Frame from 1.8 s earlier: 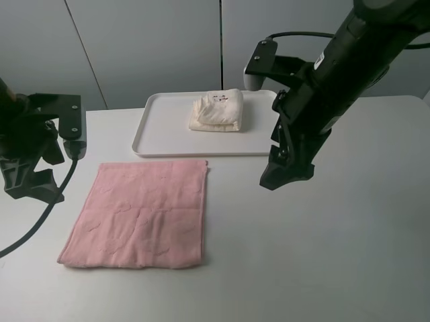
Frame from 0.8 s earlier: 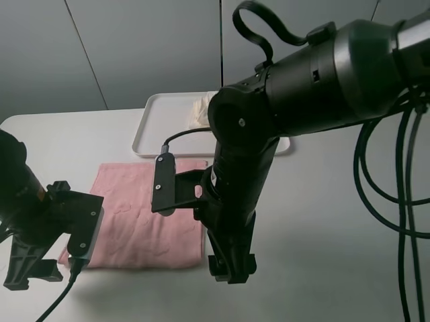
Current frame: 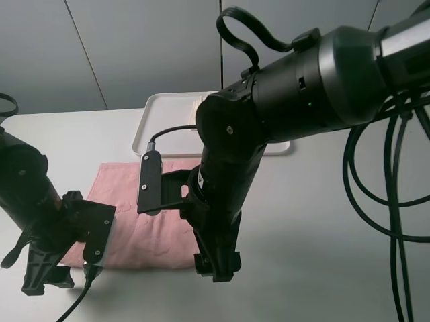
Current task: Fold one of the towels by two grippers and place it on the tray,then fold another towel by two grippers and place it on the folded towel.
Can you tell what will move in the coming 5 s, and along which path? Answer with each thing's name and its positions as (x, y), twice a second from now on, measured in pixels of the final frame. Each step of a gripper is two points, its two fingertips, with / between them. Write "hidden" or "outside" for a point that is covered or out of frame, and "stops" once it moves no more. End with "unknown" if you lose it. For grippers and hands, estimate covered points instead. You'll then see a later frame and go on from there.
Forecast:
left gripper: (34, 294)/(71, 286) (24, 289)/(61, 280) (27, 287)/(65, 278) (32, 290)/(68, 282) (32, 291)/(68, 283) (32, 291)/(68, 283) (32, 291)/(68, 283) (32, 292)/(68, 283) (33, 293)/(69, 281) (40, 290)/(76, 265) (47, 284)/(80, 254)
right gripper: (222, 281)/(205, 274) (222, 280)/(204, 274) (221, 279)/(203, 272) (222, 278)/(203, 271) (221, 294)/(201, 286) (215, 302)/(196, 289) (208, 303)/(191, 284) (202, 302)/(187, 274) (199, 300)/(190, 277) (195, 300)/(190, 279) (197, 289)/(195, 269)

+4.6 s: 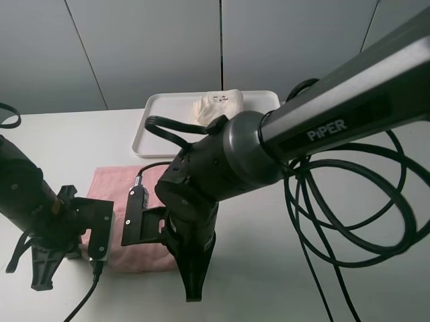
pink towel: (140, 219) (146, 215) (152, 212) (157, 207) (161, 202) (163, 200) stops
left gripper: (42, 289)/(78, 260) (48, 282)/(81, 252) (55, 276)/(84, 244) (68, 256)/(90, 228) (86, 230)/(98, 207) (96, 216)/(102, 198) (100, 196)/(99, 179) (100, 177)/(84, 162) (105, 179)/(68, 176) (107, 197)/(70, 195) (106, 195)/(69, 192)
right gripper: (193, 301)/(190, 279) (198, 285)/(197, 265) (202, 269)/(205, 251) (199, 249)/(203, 234) (191, 227)/(197, 214) (187, 215)/(194, 204) (178, 197)/(189, 193) (182, 185)/(206, 183) (192, 191)/(239, 168) (196, 200)/(241, 176) (196, 200)/(242, 176)

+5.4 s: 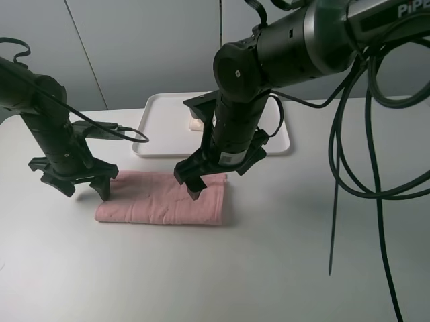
pink towel: (161, 198) (161, 198) (161, 198) (161, 198) (161, 198) (161, 198) (161, 198) (161, 199) (159, 199) (159, 197) (150, 198)
right gripper: (195, 199)/(241, 174) (192, 200)/(239, 176) (210, 190)/(255, 166) (205, 193)/(251, 174) (201, 191)/(248, 177) (207, 203)/(252, 190) (208, 205)/(240, 196) (206, 205)/(227, 200) (206, 206)/(214, 201) (206, 197)/(214, 192) (183, 192)/(191, 188)

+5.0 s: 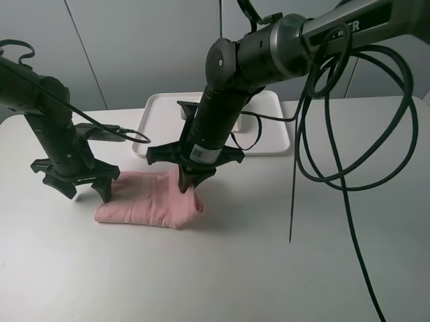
pink towel: (150, 198) (140, 199) (132, 199) (131, 199) (129, 200) (125, 199) (121, 196) (120, 194) stops
left gripper: (107, 202)/(72, 199) (107, 202)/(71, 199) (106, 203)/(71, 199) (106, 204)/(71, 200) (104, 197)/(70, 195) (98, 161)/(65, 167) (100, 153)/(67, 160) stops
right gripper: (183, 192)/(191, 188) (151, 188)/(159, 186) (125, 184)/(133, 184) (119, 181)/(128, 181) (118, 181)/(127, 181) (115, 179)/(124, 180) (85, 172)/(111, 183) (117, 160)/(146, 174) (128, 170)/(157, 181) (130, 180)/(159, 190) (126, 192)/(144, 195)

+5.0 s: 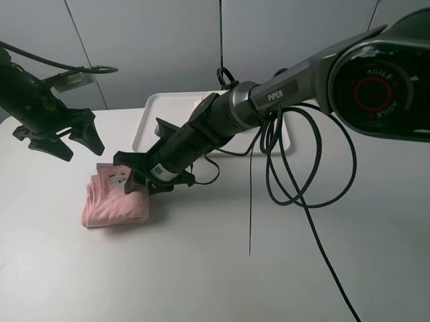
pink towel: (117, 196) (119, 192) (147, 130) (170, 59) (200, 87) (209, 97) (213, 102) stops
left gripper: (101, 155)/(70, 160) (102, 155)/(71, 161) (107, 152)/(77, 158) (107, 152)/(77, 158) (107, 152)/(77, 158) (107, 152)/(77, 158) (101, 140)/(71, 145) outside outside outside outside
right gripper: (126, 192)/(144, 195) (131, 188)/(139, 186) (156, 121)/(164, 119) (180, 54)/(189, 54) (207, 81)/(218, 82) (206, 86)/(230, 98) (219, 44)/(254, 53) (273, 34)/(323, 32) (344, 51)/(410, 38) outside outside

